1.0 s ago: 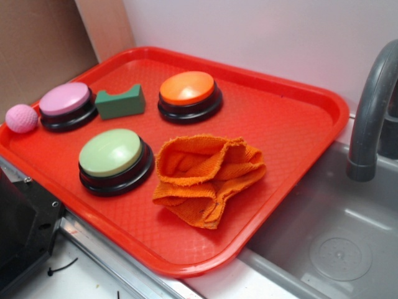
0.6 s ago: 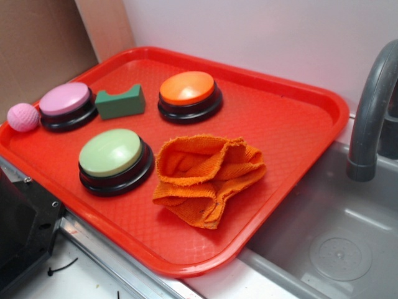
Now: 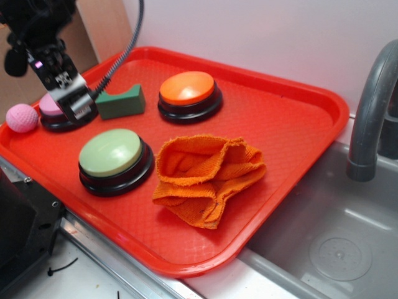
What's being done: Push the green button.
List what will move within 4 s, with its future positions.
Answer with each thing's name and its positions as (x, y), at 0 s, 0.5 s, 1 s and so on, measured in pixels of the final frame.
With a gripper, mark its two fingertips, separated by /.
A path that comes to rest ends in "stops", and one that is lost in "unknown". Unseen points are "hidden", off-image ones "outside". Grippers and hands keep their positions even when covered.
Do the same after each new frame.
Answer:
black robot gripper: (85, 121)/(78, 116) (105, 149)/(98, 142) (124, 170)/(116, 161) (134, 166)/(125, 158) (131, 155)/(122, 148) (118, 136)/(110, 130) (109, 120)/(101, 115) (102, 106)/(94, 101) (94, 90)/(86, 86)

